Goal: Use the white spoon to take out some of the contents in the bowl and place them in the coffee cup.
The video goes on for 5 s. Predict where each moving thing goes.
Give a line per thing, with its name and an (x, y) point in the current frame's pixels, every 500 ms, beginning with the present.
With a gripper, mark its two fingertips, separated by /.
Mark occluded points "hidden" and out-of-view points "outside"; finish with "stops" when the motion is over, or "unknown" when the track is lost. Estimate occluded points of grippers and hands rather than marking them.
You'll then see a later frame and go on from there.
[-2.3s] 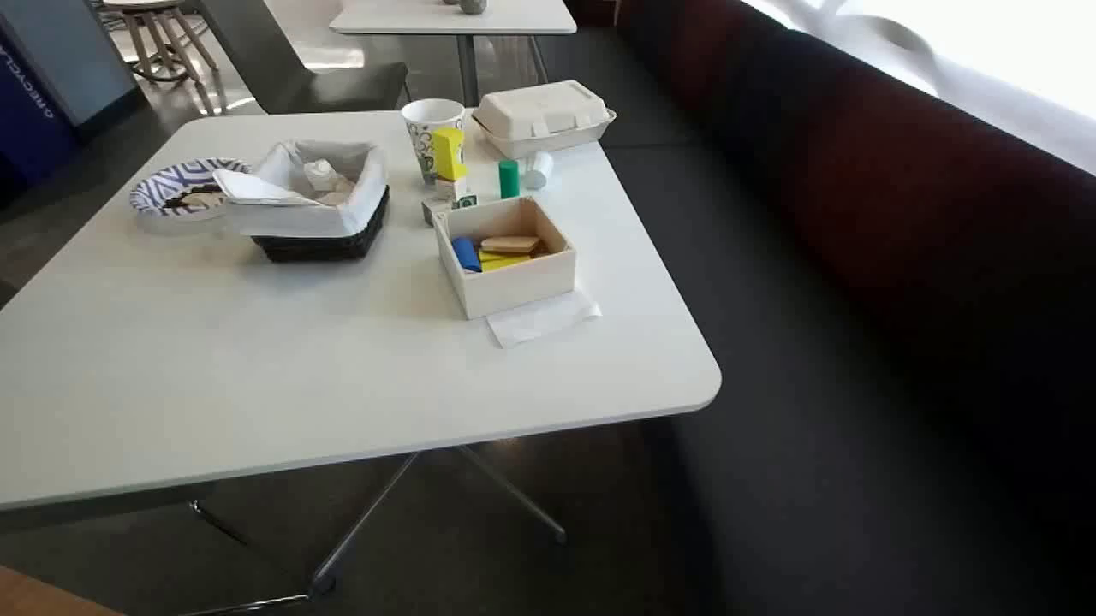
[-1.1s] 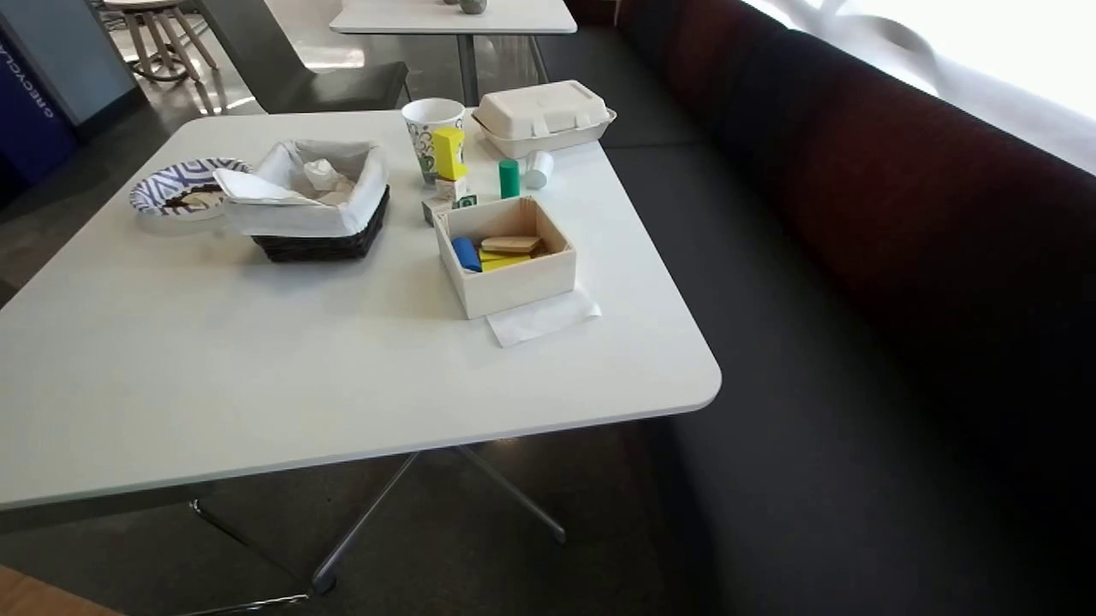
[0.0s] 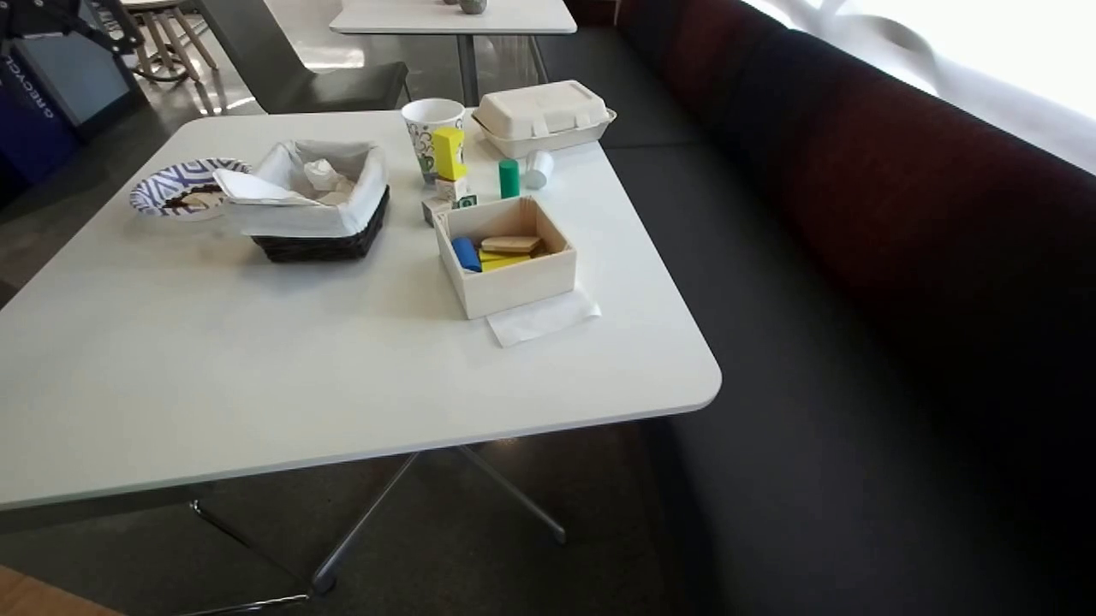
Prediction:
blue patterned paper bowl: (190, 190) (190, 190) (190, 190) (190, 190) (181, 190) (166, 191) (168, 194) stops
gripper: (133, 93)/(32, 107) (193, 144)/(110, 163) (205, 154)/(130, 175) (223, 155)/(163, 183) (242, 170)/(189, 199) (227, 176)/(184, 199) (225, 168)/(183, 192) (210, 172)/(170, 193) (210, 186)/(186, 201) (212, 195)/(189, 210) (210, 201)/(202, 206)

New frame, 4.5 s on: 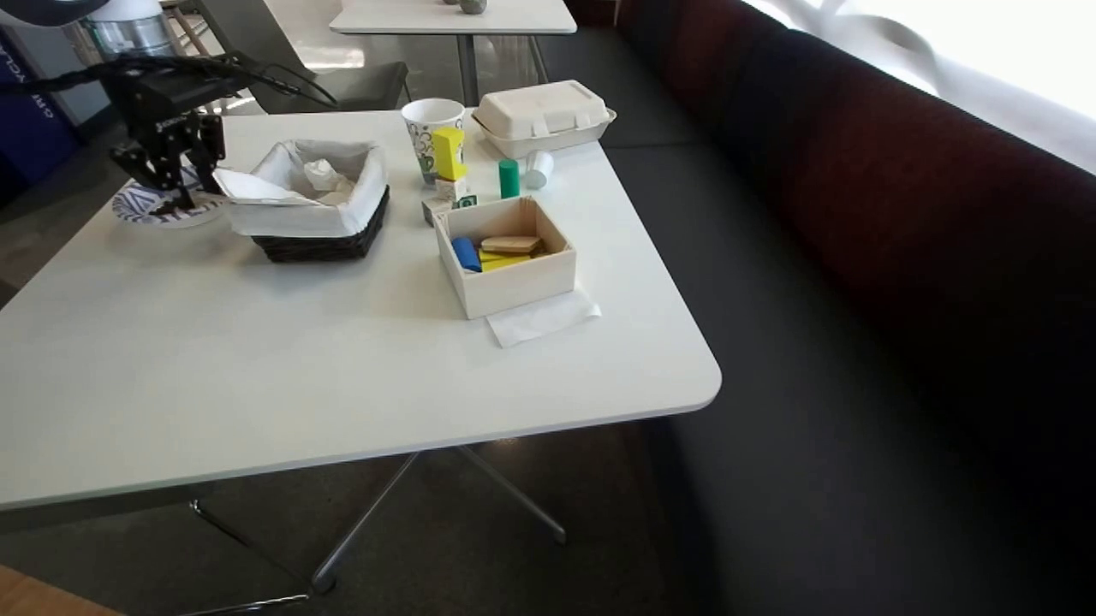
gripper: (213, 195)/(189, 210) (210, 201)/(202, 206) (212, 194)/(205, 199) (209, 178)/(201, 183) (193, 187)/(184, 192) (200, 191)/(192, 196) (202, 188)/(194, 192) (200, 186)/(191, 191) (198, 186)/(189, 190) (189, 183)/(181, 188) (208, 184)/(200, 189)

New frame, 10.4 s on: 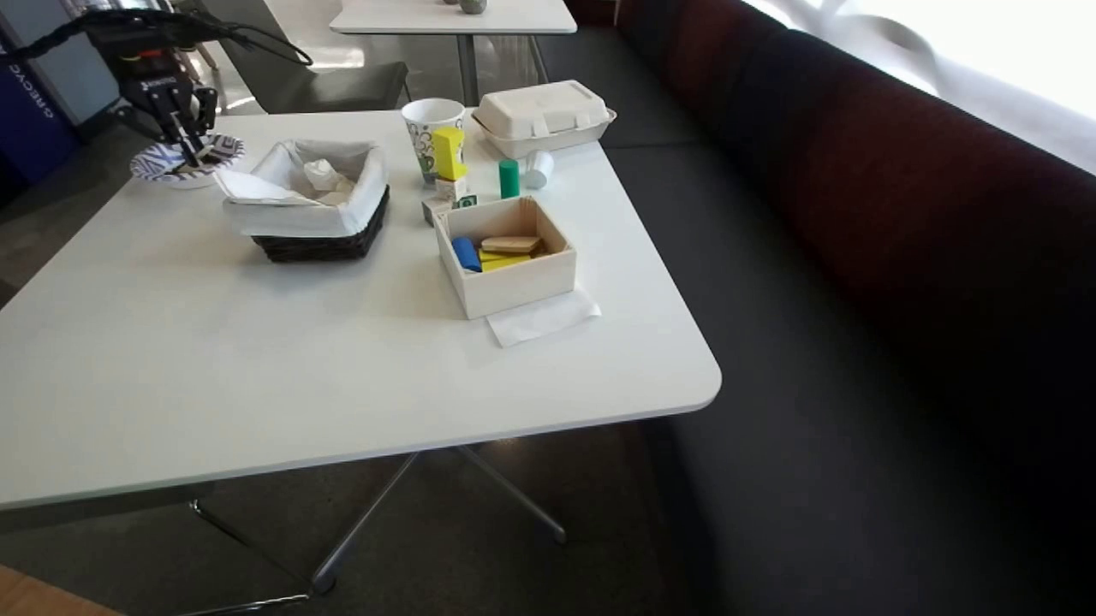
blue patterned paper bowl: (187, 161) (185, 161) (186, 160) (196, 153) (210, 147) (221, 147) (233, 147) (207, 179) (183, 223) (171, 240) (171, 240)
white plastic spoon: (195, 159) (186, 156) (185, 156) (200, 151) (219, 148) (231, 149) (243, 151) (219, 183) (198, 229) (184, 241) (177, 230)
gripper: (206, 163)/(197, 166) (198, 160)/(189, 163) (194, 161)/(185, 164) (209, 155)/(200, 159) (233, 150)/(225, 154) (246, 148)/(238, 152) (254, 157)/(247, 160) (234, 196)/(224, 199) (213, 235)/(201, 237) (198, 247)/(185, 248) (184, 237)/(170, 238)

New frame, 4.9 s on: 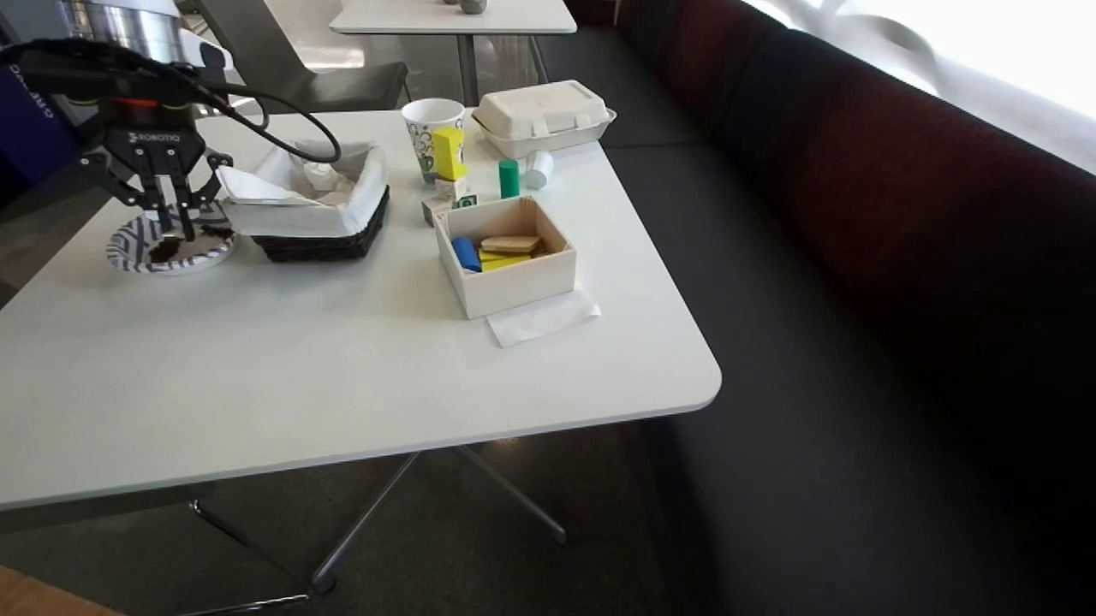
blue patterned paper bowl: (171, 240) (171, 240) (171, 240) (171, 240) (171, 240) (171, 240) (177, 234) (182, 231) (195, 216) (208, 201) (213, 195)
white plastic spoon: (178, 233) (172, 223) (164, 233) (184, 233) (192, 231) (195, 231) (201, 227) (206, 223) (216, 210) (225, 197) (227, 192)
gripper: (190, 240)/(176, 241) (186, 230)/(172, 231) (180, 242)/(165, 242) (196, 244)/(182, 244) (203, 243)/(189, 244) (208, 241)/(195, 242) (214, 237)/(201, 238) (219, 231)/(206, 232) (229, 224)/(217, 226) (246, 211)/(235, 213) (253, 206)/(243, 208)

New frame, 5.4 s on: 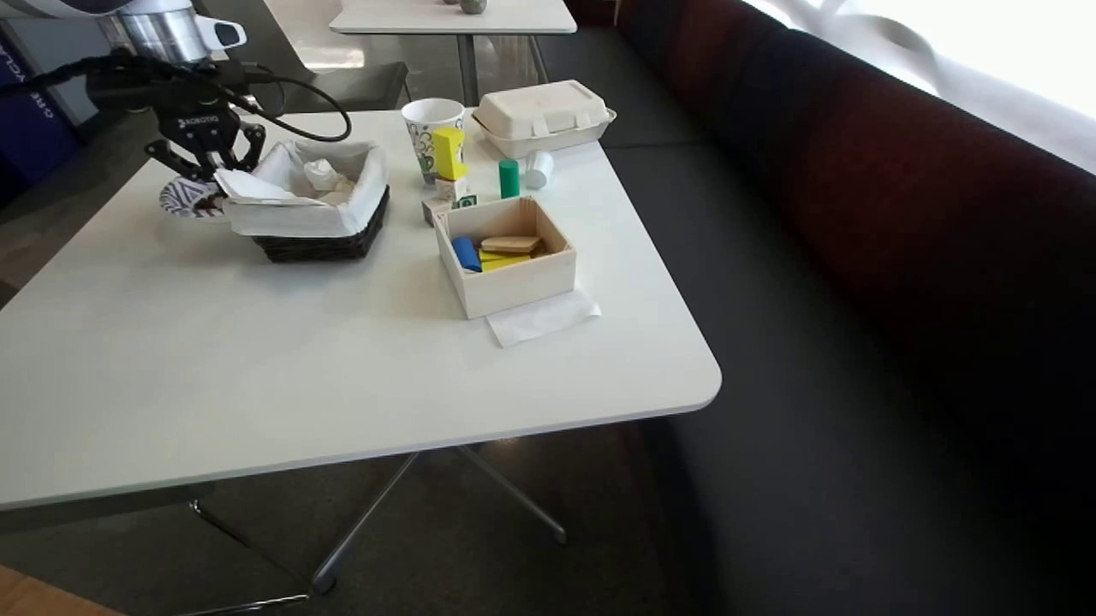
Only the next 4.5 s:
white plastic spoon: (230, 188) (251, 163) (265, 140) (325, 94) (375, 70) (409, 78) (423, 82) (417, 81) (407, 79) (411, 71)
gripper: (244, 202)/(234, 204) (265, 162)/(255, 164) (275, 144)/(265, 146) (313, 108)/(302, 109) (404, 68)/(394, 69) (433, 84)/(425, 87) (433, 86)/(426, 91) (429, 82)/(423, 89) (418, 78)/(414, 87) (421, 66)/(419, 76)

